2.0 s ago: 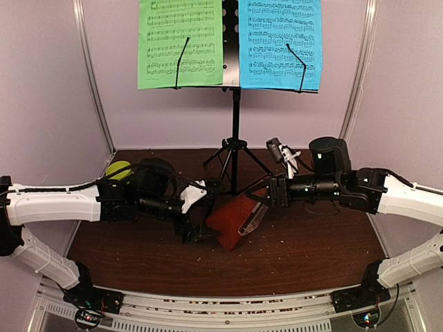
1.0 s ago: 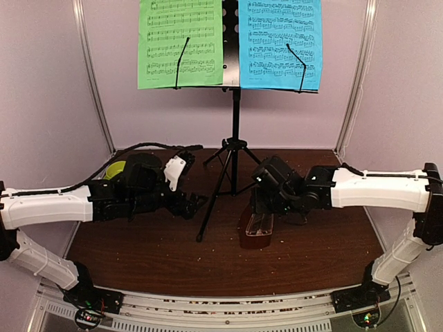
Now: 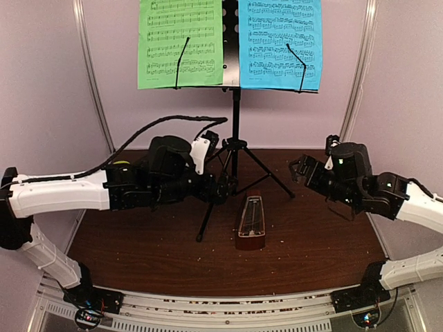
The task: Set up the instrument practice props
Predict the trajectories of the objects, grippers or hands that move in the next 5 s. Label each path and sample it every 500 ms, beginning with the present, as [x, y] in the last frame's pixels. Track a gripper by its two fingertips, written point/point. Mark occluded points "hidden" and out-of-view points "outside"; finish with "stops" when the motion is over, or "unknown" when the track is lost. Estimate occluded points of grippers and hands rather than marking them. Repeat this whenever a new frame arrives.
red-brown wooden metronome: [251, 223] [251, 223] [251, 223] [251, 223] [246, 224] [243, 225] [243, 225] [240, 225] [231, 217] [225, 197] [220, 188]
clear plastic metronome cover: [252, 217] [252, 217] [252, 217] [252, 217] [245, 219] [242, 222] [242, 222] [238, 221] [228, 214] [220, 196] [218, 188]
robot's left gripper: [208, 171]/[236, 181] [234, 181]/[265, 189] [235, 184]/[266, 189] [236, 190]/[266, 194] [241, 194]/[259, 197] [233, 193]/[257, 201] [232, 198]/[258, 207] [236, 203]/[259, 210] [227, 194]/[245, 201] [224, 167]/[241, 182] [225, 159]/[240, 178]
robot's right gripper: [290, 165]/[315, 177] [317, 163]/[339, 178] [317, 167]/[339, 180] [315, 170]/[338, 182] [309, 175]/[332, 186] [302, 183]/[323, 193] [300, 187]/[321, 197] [300, 192]/[320, 201] [293, 194]/[310, 199] [275, 211]/[285, 206] [249, 216]/[257, 209]

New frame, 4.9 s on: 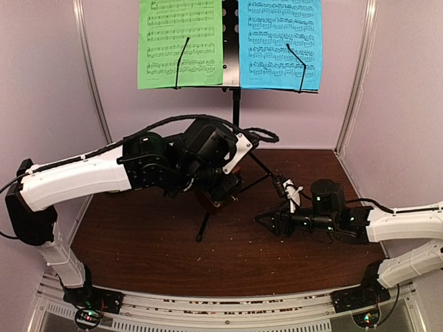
red-brown wooden metronome: [219, 188] [221, 186] [223, 185] [226, 181] [229, 179] [236, 180] [247, 200] [250, 228] [250, 235] stops
clear plastic metronome cover: [217, 188] [220, 186] [221, 185] [222, 181] [224, 178] [230, 179] [241, 199] [243, 223] [243, 228] stops
robot's left gripper: [224, 162]/[239, 180] [226, 159]/[241, 177] [228, 159]/[244, 177] [226, 155]/[243, 173] [222, 148]/[240, 165] [226, 149]/[244, 165] [245, 172]/[262, 186] [256, 205]/[267, 219] [257, 210]/[265, 227] [248, 198]/[260, 221] [237, 203]/[251, 222]
robot's right gripper: [256, 219]/[264, 212] [239, 209]/[246, 203] [238, 199]/[243, 196] [240, 194]/[240, 194] [246, 185]/[246, 185] [250, 187]/[251, 187] [272, 204]/[280, 201] [280, 209]/[297, 206] [278, 204]/[296, 203] [272, 200]/[290, 199] [260, 203]/[278, 203]

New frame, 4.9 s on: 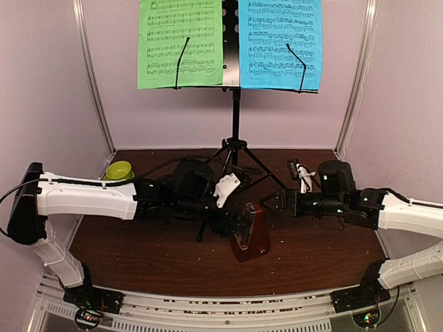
clear plastic metronome cover: [244, 228] [244, 228] [244, 228] [244, 228] [242, 228] [218, 222] [175, 218] [149, 220] [144, 220] stops
robot's left gripper: [236, 205]/[250, 223] [244, 205]/[255, 221] [245, 207]/[252, 218] [246, 204]/[253, 217] [245, 206]/[250, 216] [223, 206]/[228, 217] [164, 198]/[172, 203] [143, 197]/[155, 200] [137, 186]/[156, 190] [165, 188]/[177, 197] [186, 194]/[196, 203]
robot's right gripper: [261, 202]/[280, 202] [256, 205]/[273, 207] [256, 205]/[273, 207] [255, 206]/[272, 206] [256, 207]/[273, 207] [256, 207]/[274, 206] [254, 205]/[271, 204] [253, 203]/[272, 201] [264, 193]/[283, 191] [280, 239]/[295, 238] [269, 242]/[280, 242]

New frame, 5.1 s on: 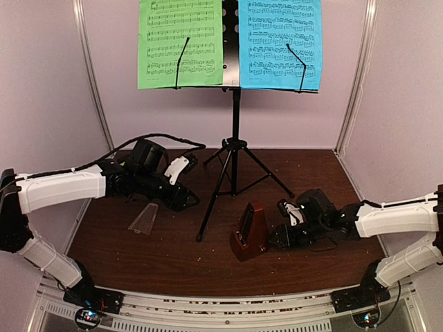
red-brown wooden metronome: [250, 233] [248, 228] [247, 223] [248, 223] [248, 223] [247, 223] [251, 224] stops
robot's left gripper: [188, 193]/[198, 202] [202, 197]/[211, 207] [218, 204]/[225, 212] [229, 212]/[236, 220] [235, 214]/[241, 223] [224, 211]/[230, 216] [233, 220]/[238, 226] [220, 211]/[227, 218] [224, 202]/[231, 209] stops
robot's right gripper: [267, 242]/[277, 241] [263, 231]/[272, 231] [264, 223]/[271, 224] [264, 222]/[271, 222] [267, 223]/[274, 223] [265, 217]/[272, 216] [262, 216]/[269, 215] [267, 216]/[281, 214] [259, 214]/[274, 209] [254, 207]/[269, 203] [260, 206]/[272, 204]

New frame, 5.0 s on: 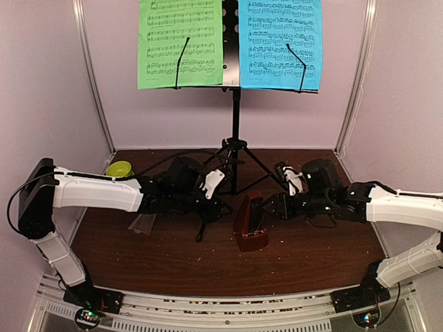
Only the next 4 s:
robot's left gripper: [224, 204]/[231, 211] [224, 204]/[232, 211] [224, 204]/[232, 211] [217, 197]/[225, 204] [192, 183]/[201, 188] [158, 161]/[168, 165] [140, 150]/[158, 155] [135, 179]/[157, 180] [141, 203]/[164, 199]
robot's right gripper: [261, 207]/[272, 204] [262, 207]/[278, 203] [267, 207]/[284, 204] [287, 209]/[308, 209] [306, 185]/[328, 191] [313, 155]/[334, 162] [319, 151]/[335, 156] [318, 183]/[331, 186] [312, 207]/[326, 209]

